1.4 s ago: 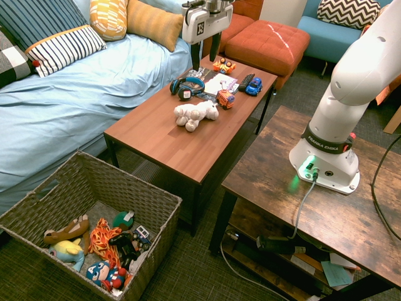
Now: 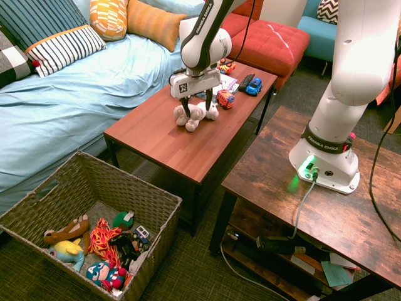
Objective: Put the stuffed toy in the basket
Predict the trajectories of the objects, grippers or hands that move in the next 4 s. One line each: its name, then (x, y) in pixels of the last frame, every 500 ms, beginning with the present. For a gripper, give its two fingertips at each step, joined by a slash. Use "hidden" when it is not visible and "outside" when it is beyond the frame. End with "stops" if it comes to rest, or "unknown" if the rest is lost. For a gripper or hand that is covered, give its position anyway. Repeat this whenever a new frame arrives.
white stuffed animal: (196, 115) (194, 114) (191, 114) (188, 113) (168, 102) (141, 103) (95, 152) (80, 185) (81, 194)
robot gripper: (189, 117)/(207, 111) (188, 119)/(204, 114) (188, 121)/(201, 117) (186, 123)/(196, 119) (169, 114)/(177, 110) (145, 117)/(151, 113) (102, 167)/(108, 162) (84, 195)/(92, 187) (77, 205)/(90, 193)

